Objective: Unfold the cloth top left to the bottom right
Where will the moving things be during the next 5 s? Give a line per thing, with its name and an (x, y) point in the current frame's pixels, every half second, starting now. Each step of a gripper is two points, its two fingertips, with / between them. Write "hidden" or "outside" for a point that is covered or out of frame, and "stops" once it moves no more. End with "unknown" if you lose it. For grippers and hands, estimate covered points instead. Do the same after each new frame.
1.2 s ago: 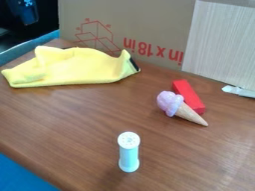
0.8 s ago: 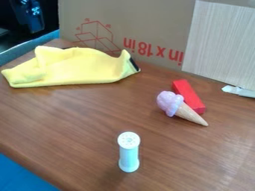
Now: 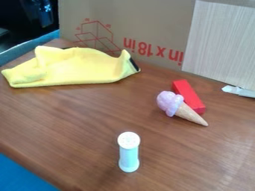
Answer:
yellow cloth: (72, 67) (72, 67) (72, 67) (72, 67) (72, 67) (72, 68) (71, 68) (70, 67) (71, 70) (71, 77) (70, 84)
black robot gripper: (48, 26)/(33, 19) (52, 31)/(37, 24) (61, 35)/(46, 29) (67, 40)/(52, 33) (70, 47)/(56, 40) (73, 55)/(60, 48) (70, 59)/(63, 54) (65, 57)/(62, 54) (55, 74)/(53, 71) (45, 98)/(43, 94) (45, 113)/(44, 108)

